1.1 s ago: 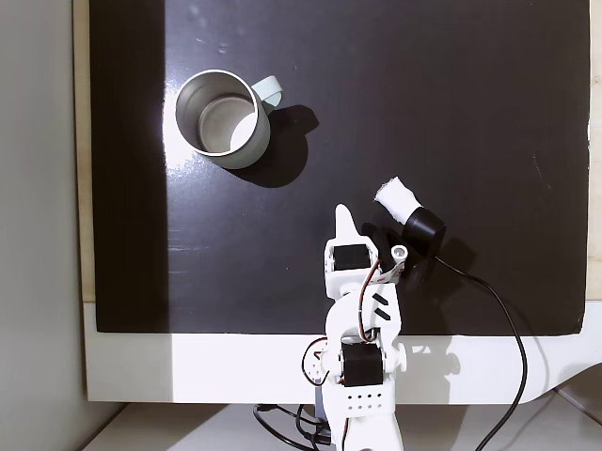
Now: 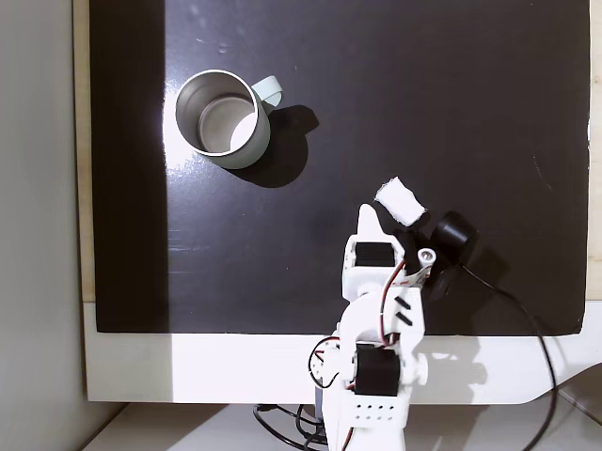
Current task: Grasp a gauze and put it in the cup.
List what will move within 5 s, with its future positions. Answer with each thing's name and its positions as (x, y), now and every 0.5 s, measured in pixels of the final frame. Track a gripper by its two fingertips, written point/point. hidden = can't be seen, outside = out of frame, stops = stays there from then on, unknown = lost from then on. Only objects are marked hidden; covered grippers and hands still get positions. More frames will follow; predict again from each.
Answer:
gripper: (370, 207)/(370, 206) (390, 184)/(404, 156) (404, 219)/(420, 185) (412, 213)/(428, 178) (397, 219)/(410, 186) (396, 219)/(399, 212) (399, 212)/(401, 206) (386, 196)/(389, 188) (272, 144)/(271, 136) (222, 115)/(221, 107) (216, 115)/(212, 100)

